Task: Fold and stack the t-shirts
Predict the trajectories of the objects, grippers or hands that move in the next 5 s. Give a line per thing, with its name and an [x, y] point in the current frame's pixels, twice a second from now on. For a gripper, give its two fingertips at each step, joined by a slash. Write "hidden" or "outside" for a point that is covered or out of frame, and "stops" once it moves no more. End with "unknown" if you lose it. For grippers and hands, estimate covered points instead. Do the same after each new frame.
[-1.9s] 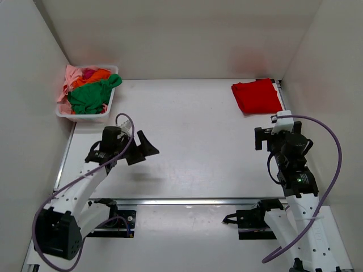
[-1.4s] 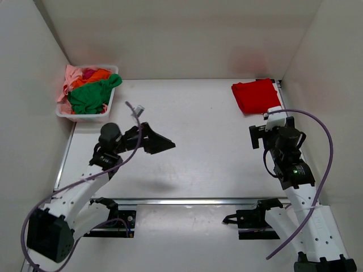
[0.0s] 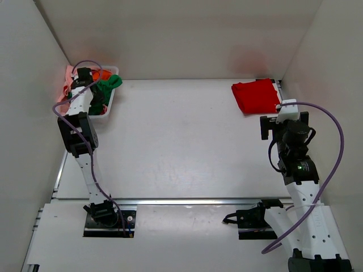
green t-shirt: [93, 96] [94, 96] [112, 55] [158, 95] [182, 159] stops
robot's left gripper: [89, 107]/[100, 100] [90, 96]/[91, 96] [106, 33]/[107, 32] [103, 53]/[106, 51] [130, 131]/[146, 124] [137, 166]/[138, 165] [159, 124]/[164, 123] [164, 136]/[170, 134] [165, 136]/[173, 132] [167, 135]/[174, 132] [171, 135]/[176, 132]
robot's right gripper: [268, 123]/[293, 121] [271, 120]/[297, 116] [266, 121]/[292, 117] [266, 126]/[291, 123] [244, 132]/[266, 125] [223, 162]/[240, 159] [240, 150]/[242, 150] [242, 140]/[249, 142] stops

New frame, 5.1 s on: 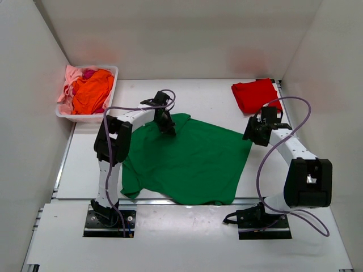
green t-shirt: [182, 159] [182, 159] [182, 159] [182, 159] [203, 138] stops
robot's left gripper: [175, 134]/[175, 134] [175, 126]/[175, 126] [169, 125]/[169, 125] [166, 124]/[166, 124] [143, 50]/[143, 50] [204, 111]/[204, 111] [191, 117]/[198, 114] [190, 109]/[197, 105] [192, 118]/[199, 115] [195, 119]/[201, 116] [197, 119]/[202, 116]
robot's right gripper: [245, 138]/[254, 142] [245, 136]/[256, 141] [246, 133]/[252, 136] [247, 136]/[247, 136] [259, 80]/[259, 80] [250, 114]/[250, 114] [248, 122]/[248, 122] [246, 123]/[246, 123] stops

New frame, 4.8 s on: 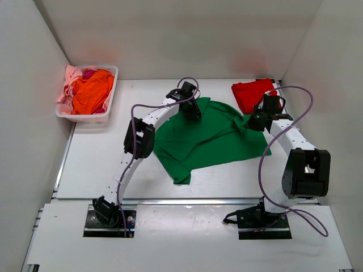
green t-shirt: [203, 136] [203, 136] [203, 136] [189, 118] [180, 102] [183, 99] [182, 91] [167, 72] [178, 109] [178, 128] [178, 103]
robot's left gripper: [196, 119]/[202, 116] [197, 119]/[199, 118] [197, 118]/[197, 118] [160, 66]/[160, 66] [116, 31]/[116, 31] [116, 36]/[116, 36] [115, 35]/[115, 35] [111, 33]/[111, 33] [115, 72]/[115, 72] [108, 43]/[108, 43] [121, 33]/[121, 33]
robot's right gripper: [246, 125]/[246, 125] [246, 126]/[246, 126] [248, 127]/[248, 127] [255, 107]/[255, 107] [276, 75]/[276, 75] [263, 65]/[263, 65] [250, 40]/[250, 40] [261, 48]/[261, 48] [250, 88]/[250, 88] [260, 57]/[260, 57] [248, 49]/[248, 49]

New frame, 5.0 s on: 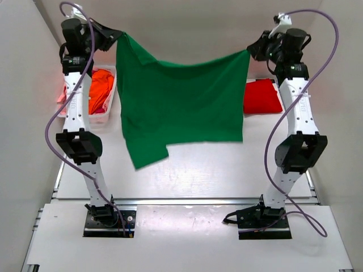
green t-shirt: [178, 100] [175, 63] [180, 124] [184, 153] [184, 152] [184, 148] [184, 145] stops
robot's left gripper: [119, 32]/[119, 32] [110, 38]/[110, 38] [136, 151]/[136, 151] [143, 174]/[143, 174] [139, 163]/[139, 163] [135, 151]/[135, 151] [131, 142]/[131, 142] [131, 140]/[131, 140] [128, 131]/[132, 126] [128, 89]/[131, 85] [143, 84]/[148, 80]
robot's right gripper: [249, 46]/[249, 46] [262, 52]/[262, 52] [240, 142]/[240, 142] [244, 170]/[244, 170] [247, 172]/[247, 172] [252, 164]/[252, 164] [254, 159]/[254, 159] [253, 156]/[253, 156] [252, 145]/[259, 149] [247, 122]/[254, 125] [246, 111]/[254, 115]

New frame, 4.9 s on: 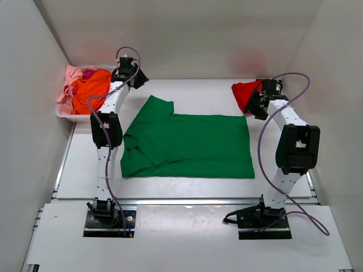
robot's left gripper: [143, 82]/[148, 78] [145, 96]/[151, 92] [152, 97]/[155, 96] [155, 94]/[155, 94] [155, 92]/[155, 92] [154, 91]/[154, 91] [150, 87]/[150, 87] [148, 109]/[148, 109] [147, 119]/[147, 119] stops
robot's right gripper: [246, 112]/[254, 116] [245, 112]/[253, 116] [242, 111]/[254, 117] [242, 111]/[252, 116] [242, 113]/[249, 117] [244, 117]/[244, 117] [242, 117]/[242, 117] [246, 119]/[246, 119] [243, 118]/[244, 119] [241, 120]/[244, 121] [240, 114]/[248, 117]

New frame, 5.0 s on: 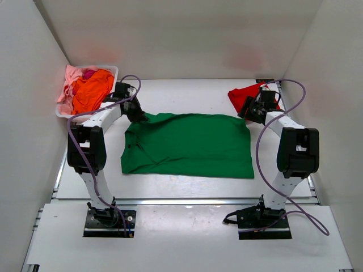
green t-shirt: [187, 145] [187, 145] [187, 145] [187, 145] [187, 145] [187, 145] [188, 147] [188, 150] [187, 153] stops
robot's left gripper: [147, 119]/[147, 119] [148, 118]/[148, 118] [146, 116]/[146, 116] [146, 116]/[146, 116] [147, 115]/[147, 115] [146, 115]/[146, 115] [145, 117]/[145, 117] [141, 139]/[141, 139] [136, 141]/[136, 141] [133, 147]/[133, 147] [133, 159]/[133, 158]
robot's right gripper: [240, 114]/[248, 117] [242, 111]/[245, 112] [241, 100]/[245, 102] [245, 99]/[253, 102] [241, 113]/[248, 116] [242, 117]/[244, 118] [243, 116]/[243, 116] [246, 123]/[246, 123] [244, 135]/[244, 135] [247, 144]/[247, 144] [245, 154]/[248, 155]

